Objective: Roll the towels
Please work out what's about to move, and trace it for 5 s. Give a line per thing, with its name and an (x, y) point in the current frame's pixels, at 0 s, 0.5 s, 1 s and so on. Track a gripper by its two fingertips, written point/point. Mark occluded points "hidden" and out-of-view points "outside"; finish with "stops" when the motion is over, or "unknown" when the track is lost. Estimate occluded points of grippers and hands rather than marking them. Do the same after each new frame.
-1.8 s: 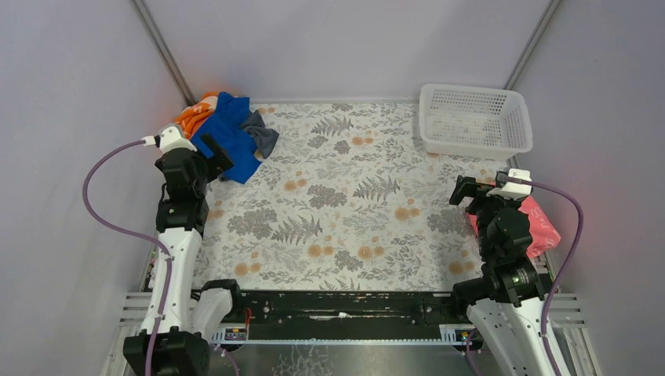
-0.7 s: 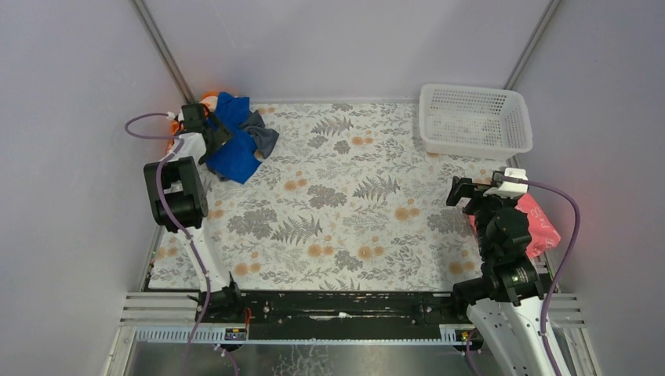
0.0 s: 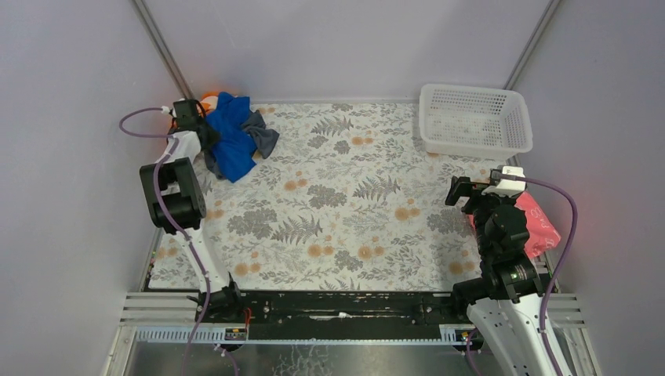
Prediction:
blue towel: (230, 136) (222, 115) (260, 106) (332, 171) (350, 205) (351, 206) (352, 206) (352, 206) (352, 206) (347, 206) (328, 204)
robot's left gripper: (212, 139)/(214, 138) (205, 110)/(205, 110) (234, 51)/(234, 51) (330, 124)/(334, 125) (315, 180)/(329, 182) (323, 221)/(333, 226) (313, 233)/(323, 239) (312, 239)/(319, 243) (315, 239)/(315, 239) (290, 207)/(290, 207) (245, 179)/(245, 179)
robot's right gripper: (453, 176)/(487, 181) (453, 176)/(487, 181) (454, 176)/(488, 181) (450, 177)/(484, 180) (425, 179)/(456, 179) (414, 184)/(443, 184) (413, 184)/(441, 184) (413, 184)/(441, 184) (412, 185)/(440, 185) (400, 186)/(425, 187) (390, 177)/(409, 180)

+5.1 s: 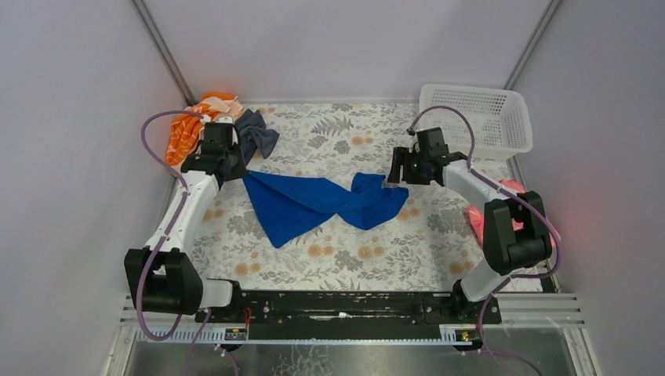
blue towel: (321, 204) (312, 202) (308, 202) (310, 190) (327, 128) (333, 168) (336, 211) (331, 227) stops
robot's left gripper: (240, 171)/(240, 171) (221, 168)/(221, 168) (218, 170)/(218, 170) (214, 160)/(214, 160) (201, 94)/(201, 94) (207, 140)/(207, 140) (220, 169)/(220, 169) (219, 176)/(219, 176) stops
robot's right gripper: (388, 180)/(406, 183) (379, 177)/(397, 180) (373, 176)/(388, 182) (386, 172)/(386, 172) (426, 92)/(426, 92) (440, 133)/(440, 133) (408, 150)/(411, 151) (406, 166)/(418, 169) (411, 173)/(425, 174) (409, 180)/(422, 176) (410, 179)/(417, 175)

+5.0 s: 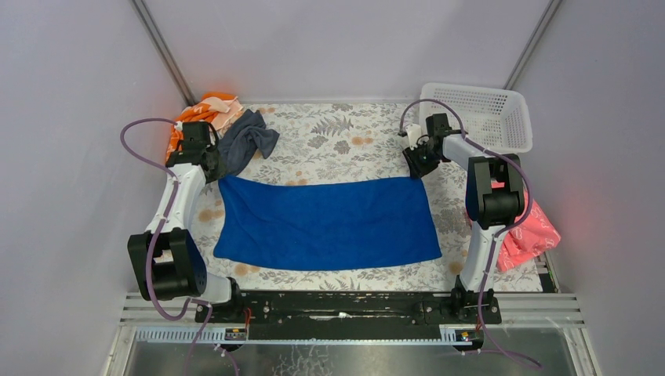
blue towel: (327, 224) (329, 221) (337, 204) (338, 196) (337, 195) (337, 202) (337, 208) (337, 212) stops
robot's left gripper: (218, 175)/(218, 175) (219, 173)/(219, 173) (227, 161)/(227, 161) (227, 149)/(227, 149) (223, 153)/(223, 153) (218, 175)/(218, 175) (220, 193)/(220, 193) (213, 200)/(213, 200) (217, 218)/(217, 218) (214, 225)/(222, 214) (209, 205)/(223, 188)
robot's right gripper: (411, 179)/(417, 176) (424, 173)/(424, 173) (438, 157)/(438, 157) (439, 150)/(439, 150) (442, 149)/(442, 149) (448, 169)/(448, 169) (451, 187)/(451, 187) (454, 201)/(454, 201) (452, 214)/(452, 214) (454, 212)/(459, 210) (453, 197)/(464, 193)

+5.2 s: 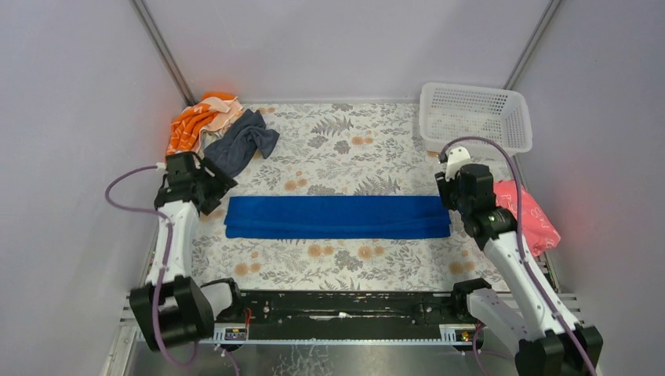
blue towel: (337, 217) (337, 214) (337, 207) stops
robot's left gripper: (222, 200)/(236, 183) (248, 202)/(263, 189) (250, 188)/(264, 175) (244, 183)/(259, 169) (242, 197)/(258, 184) (235, 213)/(253, 200) (216, 196)/(235, 184) (215, 204)/(234, 195) (212, 221)/(231, 211) (212, 233)/(225, 222) (211, 217)/(223, 203)
robot's right gripper: (442, 191)/(455, 188) (431, 197)/(443, 199) (434, 188)/(444, 191) (434, 176)/(443, 179) (424, 186)/(432, 188) (423, 191)/(431, 193) (413, 189)/(422, 190) (412, 191)/(421, 191) (411, 189)/(420, 190) (414, 192)/(423, 192) (418, 191)/(428, 192)

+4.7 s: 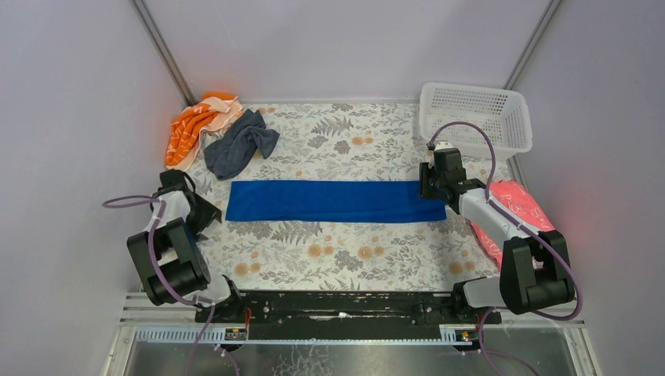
robot's left gripper: (208, 236)/(219, 223) (235, 187)/(251, 176) (246, 197)/(263, 188) (246, 199)/(263, 192) (246, 199)/(263, 192) (245, 199)/(263, 192) (241, 203)/(261, 195) (231, 190)/(255, 179) (224, 191)/(251, 180) stops
robot's right gripper: (418, 191)/(428, 191) (420, 188)/(431, 189) (432, 191)/(443, 192) (438, 204)/(450, 206) (440, 219)/(452, 223) (430, 203)/(440, 207) (423, 207)/(434, 211) (431, 194)/(444, 199) (436, 199)/(449, 201) (433, 202)/(445, 204) (436, 203)/(436, 203)

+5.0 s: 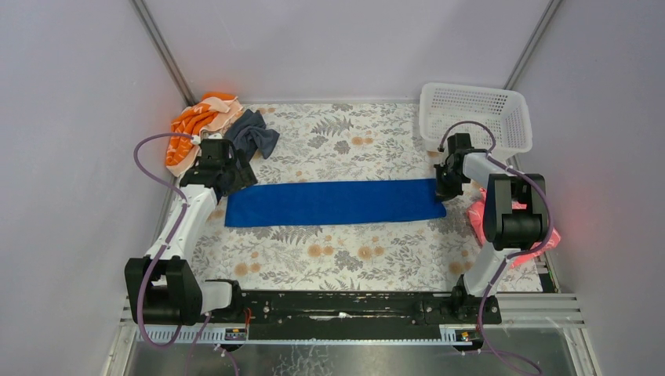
blue towel: (336, 203) (369, 196) (377, 195) (354, 199) (345, 201) (340, 203) (338, 203) stops
robot's left gripper: (225, 190)/(251, 180) (223, 191)/(250, 180) (224, 191)/(250, 180) (227, 192)/(254, 182) (238, 194)/(263, 184) (246, 203)/(269, 193) (249, 204)/(271, 194) (250, 204)/(272, 194) (250, 204)/(272, 195) (250, 205)/(272, 195) (262, 204)/(281, 195)
robot's right gripper: (436, 203)/(436, 203) (467, 174)/(467, 174) (455, 164)/(455, 164) (367, 179)/(367, 179) (327, 188)/(327, 188) (310, 191)/(310, 191) (303, 196)/(303, 196) (295, 195)/(295, 195) (293, 204)/(293, 204) (283, 205)/(290, 206) (314, 195)/(326, 195)

